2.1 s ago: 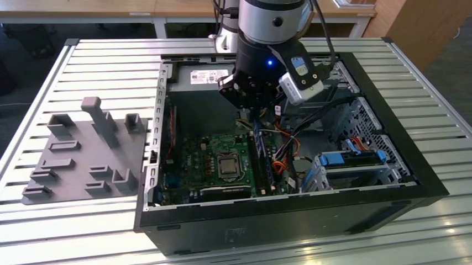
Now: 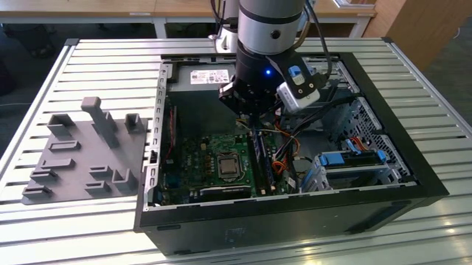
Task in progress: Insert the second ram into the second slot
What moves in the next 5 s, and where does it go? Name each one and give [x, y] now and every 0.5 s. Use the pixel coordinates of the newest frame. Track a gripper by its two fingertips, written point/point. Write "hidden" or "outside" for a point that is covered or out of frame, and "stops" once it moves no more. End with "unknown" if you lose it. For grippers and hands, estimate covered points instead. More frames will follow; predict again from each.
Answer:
RAM stick: [257, 135] [257, 137] [257, 139] [256, 140] [256, 141] [256, 141] [256, 142] [257, 144] [258, 146] [259, 148] [260, 150]
gripper: [255, 124]/[253, 125] [254, 126]/[253, 126] [254, 128]/[252, 128] [254, 130]/[252, 130] [254, 130]/[252, 130] [253, 131]/[252, 131] [253, 132]/[251, 132] [254, 135]/[252, 136] [255, 137]/[253, 137] [257, 139]/[255, 139] [257, 141]/[255, 141]

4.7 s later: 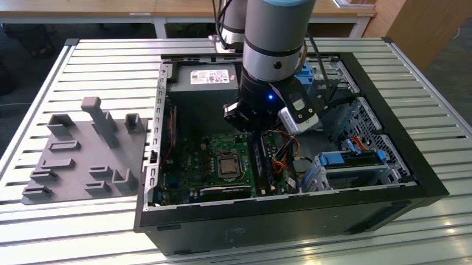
RAM stick: [260, 149] [260, 150] [260, 152] [261, 153] [261, 154] [260, 155] stops
gripper: [257, 140]/[255, 140] [257, 142]/[255, 142] [257, 143]/[255, 143] [258, 143]/[256, 143] [258, 145]/[256, 145] [257, 147]/[256, 147] [257, 147]/[256, 147] stops

